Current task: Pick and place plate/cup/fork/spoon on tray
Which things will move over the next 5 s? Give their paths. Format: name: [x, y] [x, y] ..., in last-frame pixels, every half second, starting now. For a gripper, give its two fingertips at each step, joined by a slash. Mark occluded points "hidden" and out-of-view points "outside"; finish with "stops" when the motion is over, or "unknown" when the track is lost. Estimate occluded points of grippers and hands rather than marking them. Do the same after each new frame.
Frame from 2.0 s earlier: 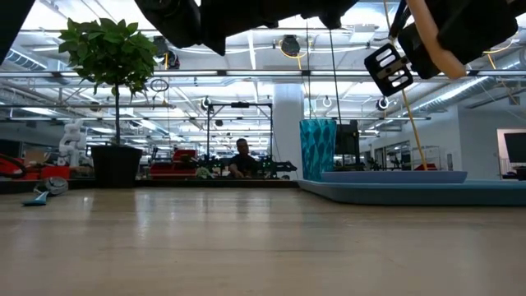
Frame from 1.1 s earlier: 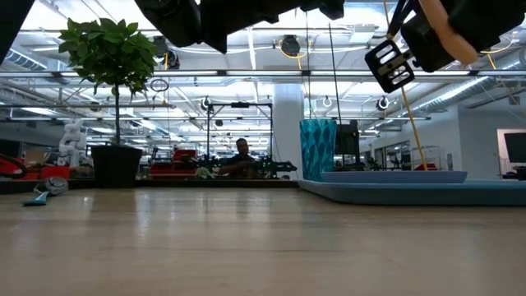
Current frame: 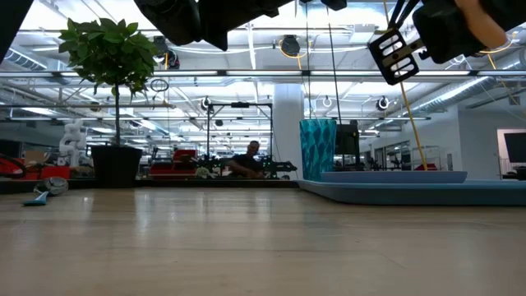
fork with wooden handle: [467, 2] [446, 6] [438, 8] [438, 8] [433, 8] [427, 10] [405, 23] [382, 50] [368, 49] [365, 53] [379, 61]
robot's left gripper: outside outside outside outside outside outside outside [379, 7]/[381, 5] [365, 11]/[367, 9] [363, 16]/[369, 11] [324, 56]/[335, 48]
robot's right gripper: [466, 12]/[454, 20] [446, 31]/[434, 38] [438, 32]/[427, 40] [438, 32]/[427, 40] [434, 34]/[423, 41] [429, 36]/[417, 44] [391, 49]/[363, 74] [357, 49]/[349, 65] [353, 59]/[354, 62] [353, 60]/[353, 60] [371, 63]/[370, 64]

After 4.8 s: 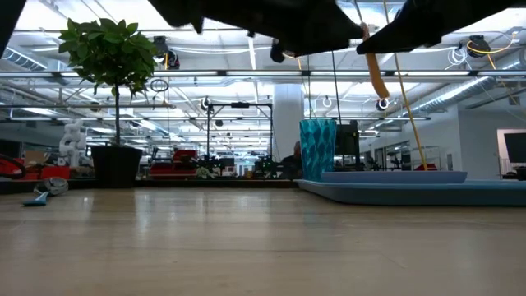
fork with wooden handle: [368, 49] [396, 81] [411, 135] [416, 160] [415, 161] [416, 161] [419, 165] [423, 171] [424, 173] hidden hidden
robot's left gripper: [350, 43]/[363, 34] [293, 74]/[303, 64] [299, 59]/[310, 41] [302, 54]/[313, 35] [302, 54]/[312, 35] [302, 54]/[312, 35] [302, 54]/[313, 35] [302, 53]/[313, 34] [303, 53]/[313, 34] [308, 44]/[319, 24] [308, 44]/[319, 24]
robot's right gripper: [360, 54]/[359, 55] [393, 97]/[392, 100] [421, 171]/[419, 171] [429, 186]/[426, 185] [430, 187]/[426, 186] [434, 188]/[430, 187] [435, 188]/[429, 187] [443, 198]/[437, 196] stops

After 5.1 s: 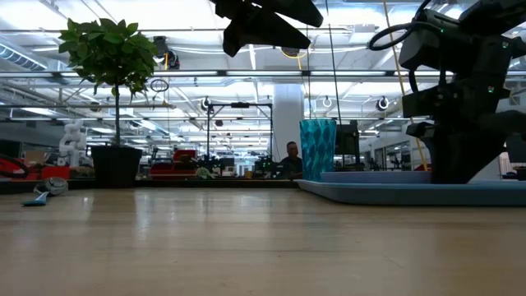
metal spoon with blue handle: [47, 191] [47, 191] [47, 191] [47, 191] [48, 191] [53, 191] [64, 192] [76, 192] [76, 192] [74, 193] [71, 193]
robot's left gripper: [308, 44]/[319, 24] [310, 42]/[321, 21] [308, 23]/outside [169, 97]/[152, 88] [91, 140]/[64, 150] [59, 191]/[27, 202] [108, 189]/[85, 200] [103, 166]/[78, 174] [70, 185]/[44, 192] [71, 196]/[56, 200] [55, 200]/[52, 201]
robot's right gripper: [446, 199]/[435, 195] [445, 170]/[431, 169] [489, 157]/[475, 159] outside outside/[502, 114] [497, 112]/[475, 117] [498, 112]/[476, 117] stops

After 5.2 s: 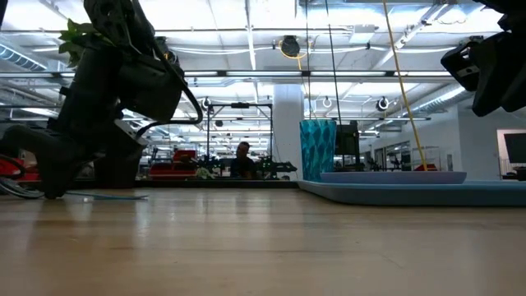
metal spoon with blue handle: [69, 193] [67, 194] [67, 194] [67, 194] [67, 194] [67, 194] [66, 193] [70, 194] [70, 194] [70, 194] [83, 185]
robot's left gripper: [57, 199]/[49, 202] [82, 185]/[75, 186] [63, 185]/[51, 188] [60, 197]/[42, 203] [70, 196]/[54, 201] [57, 187]/[48, 190] [51, 200]/[39, 205] [62, 194]/[53, 197] [67, 195]/[58, 199] [59, 203]/[54, 206] [68, 199]/[67, 200]
robot's right gripper: [501, 113]/[478, 117] [501, 113]/[478, 117] outside/[499, 120] [519, 111]/[492, 117] [519, 111]/[492, 117] [519, 111]/[492, 117] [520, 111]/[493, 117] [519, 111]/[492, 117] [519, 110]/[492, 116] [520, 110]/[493, 116] [509, 100]/[483, 107]

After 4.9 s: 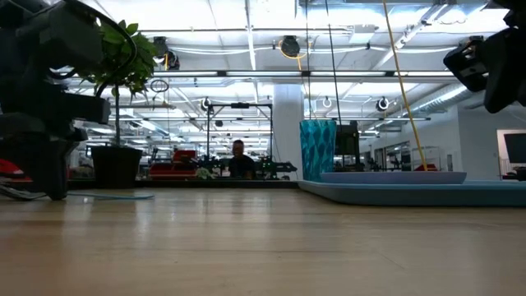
metal spoon with blue handle: [71, 194] [132, 150] [222, 100] [321, 102] [344, 110] [352, 105] [353, 105] [362, 104] [391, 124] [432, 132] [453, 158]
robot's left gripper: [62, 202]/[61, 203] [124, 158]/[124, 158] [227, 106]/[227, 106] [325, 104]/[326, 105] [338, 114]/[338, 114] [345, 109]/[346, 109] [346, 109]/[346, 109] [355, 102]/[357, 102] [371, 73]/[383, 69] [354, 65]/[367, 60] [356, 63]/[369, 57]
robot's right gripper: [518, 107]/[491, 113] [428, 65]/[419, 72] outside [389, 24]/[373, 35] [377, 112]/[362, 114] [367, 116]/[358, 117] [362, 117]/[358, 117] [364, 121]/[363, 121] [389, 140]/[388, 140] [433, 145]/[432, 145] [450, 161]/[449, 161]

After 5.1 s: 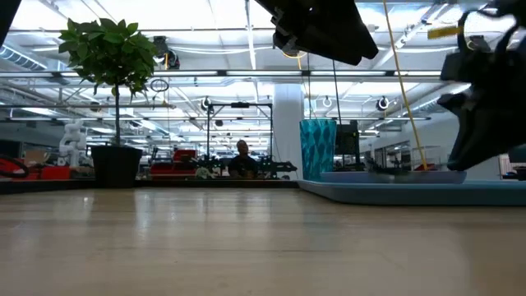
metal spoon with blue handle: [457, 164] [454, 170] [451, 176] [449, 181] [449, 185] stops
robot's left gripper: [358, 60]/[372, 54] [362, 55]/[377, 48] [365, 49]/[380, 41] [365, 50]/[380, 41] [364, 50]/[379, 42] [285, 57]/[294, 59] [221, 84]/[223, 85] [220, 70]/[220, 70] [220, 70]/[220, 70] [221, 66]/[221, 66] [219, 63]/[219, 63]
robot's right gripper: [452, 173]/[451, 173] [447, 198]/[446, 198] [448, 199]/[447, 199] [447, 200]/[443, 199] [438, 188]/[432, 187] [412, 104]/[411, 104] [414, 42]/[414, 42] [419, 56]/[419, 56] [426, 65]/[425, 65] [439, 46]/[439, 46] [447, 33]/[447, 33]

